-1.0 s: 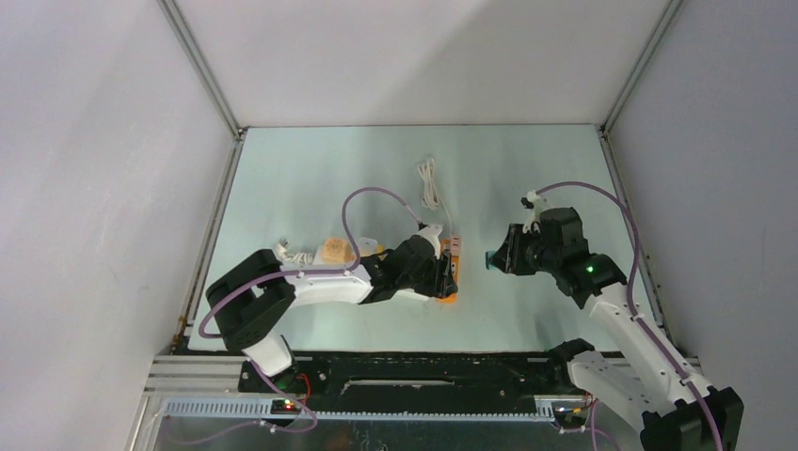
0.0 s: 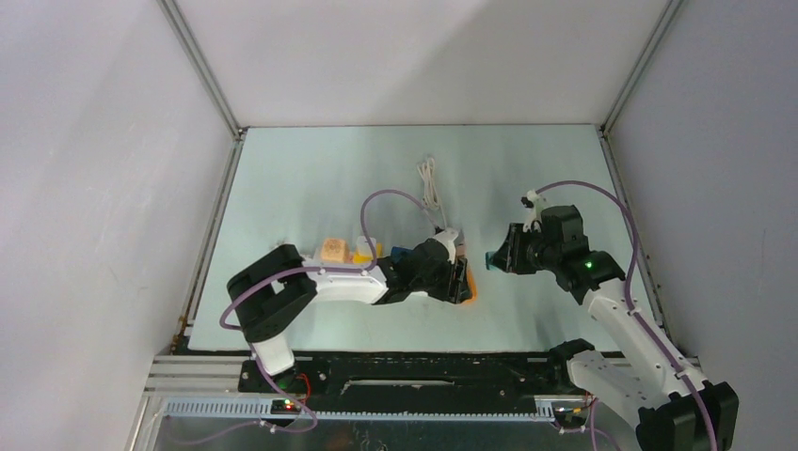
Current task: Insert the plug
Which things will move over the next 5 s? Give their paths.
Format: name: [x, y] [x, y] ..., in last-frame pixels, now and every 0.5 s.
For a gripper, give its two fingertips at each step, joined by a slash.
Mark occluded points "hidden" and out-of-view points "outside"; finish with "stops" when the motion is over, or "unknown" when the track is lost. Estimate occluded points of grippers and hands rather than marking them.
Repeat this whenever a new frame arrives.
teal plug: [493, 260] [492, 258] [482, 259] [470, 263] stops
robot's left gripper: [455, 289]/[471, 294] [413, 215]/[436, 226] [296, 216]/[336, 217] [274, 240]/[315, 241] [269, 241]/[311, 241] [269, 241]/[311, 241] [270, 241]/[311, 241] [270, 241]/[312, 241] [273, 241]/[315, 242] [284, 233]/[322, 230] [273, 216]/[304, 205]
robot's right gripper: [493, 260]/[500, 260] [493, 256]/[500, 256] [474, 254]/[482, 253] [468, 262]/[475, 260] [464, 263]/[472, 261] [463, 263]/[470, 260] [463, 265]/[471, 262] [450, 266]/[482, 255] [463, 232]/[496, 224] [479, 230]/[513, 228] [512, 222]/[550, 224]

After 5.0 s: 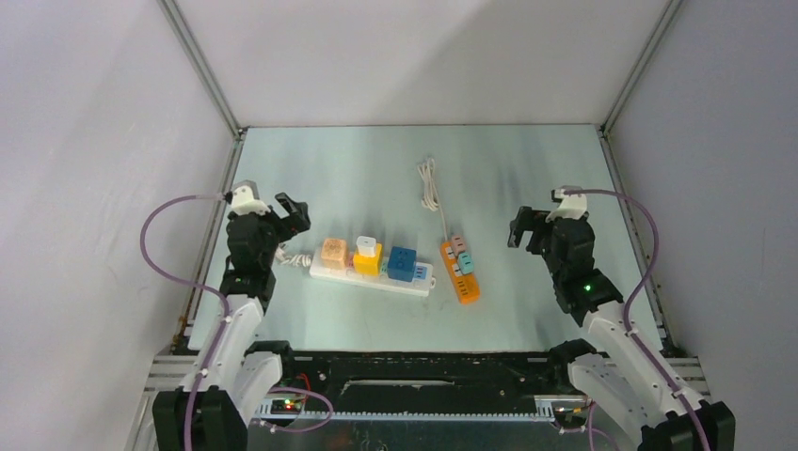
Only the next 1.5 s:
robot's left gripper: [272, 215]/[303, 204] [262, 224]/[294, 213] [261, 213]/[294, 204] [259, 225]/[293, 218]
robot's right gripper: [514, 222]/[551, 225] [531, 226]/[567, 232] [537, 215]/[573, 221] [538, 217]/[574, 223]

